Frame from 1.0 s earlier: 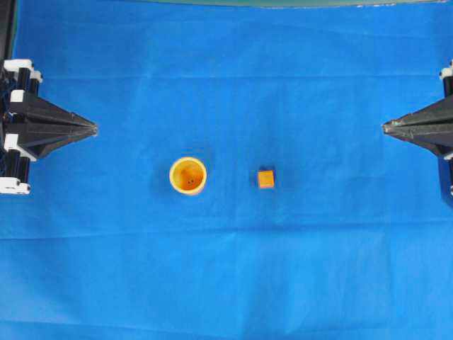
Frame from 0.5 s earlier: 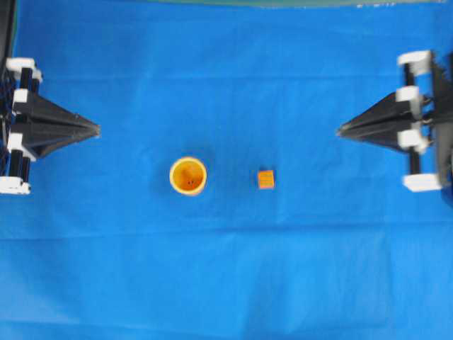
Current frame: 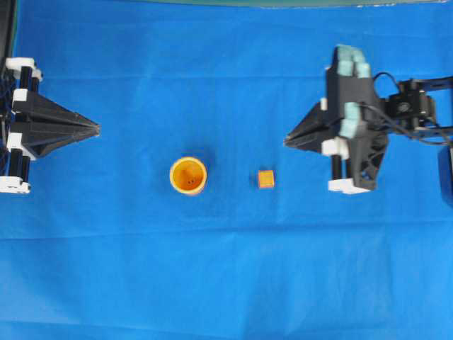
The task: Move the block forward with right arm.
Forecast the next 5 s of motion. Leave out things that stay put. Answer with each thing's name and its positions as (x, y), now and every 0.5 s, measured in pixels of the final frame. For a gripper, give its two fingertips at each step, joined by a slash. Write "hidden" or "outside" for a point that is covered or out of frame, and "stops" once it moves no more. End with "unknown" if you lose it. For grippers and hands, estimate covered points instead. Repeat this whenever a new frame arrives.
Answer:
small orange block: (266, 179) (266, 179) (266, 179) (266, 179) (266, 179) (266, 181) (267, 183) (269, 183) hidden (301, 195) (313, 235)
robot's right gripper: (275, 162)/(275, 131) (261, 178)/(260, 134) (254, 193)/(253, 151) (252, 203)/(250, 162) (251, 206)/(249, 166) (248, 209)/(246, 170) (255, 206)/(253, 175) (262, 201)/(260, 168) (280, 197)/(276, 159) (301, 225)/(293, 183) (315, 268)/(305, 225)

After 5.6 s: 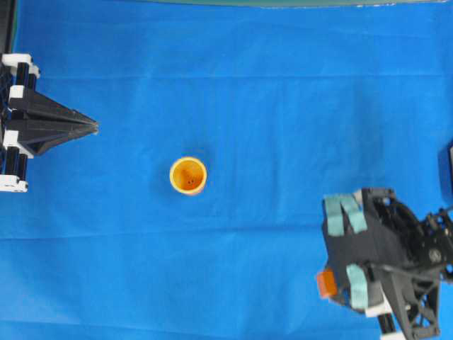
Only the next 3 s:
small orange block: (328, 283) (326, 324) (326, 339) hidden hidden hidden hidden
robot's right gripper: (327, 319)/(314, 271) outside/(312, 321) outside outside stops

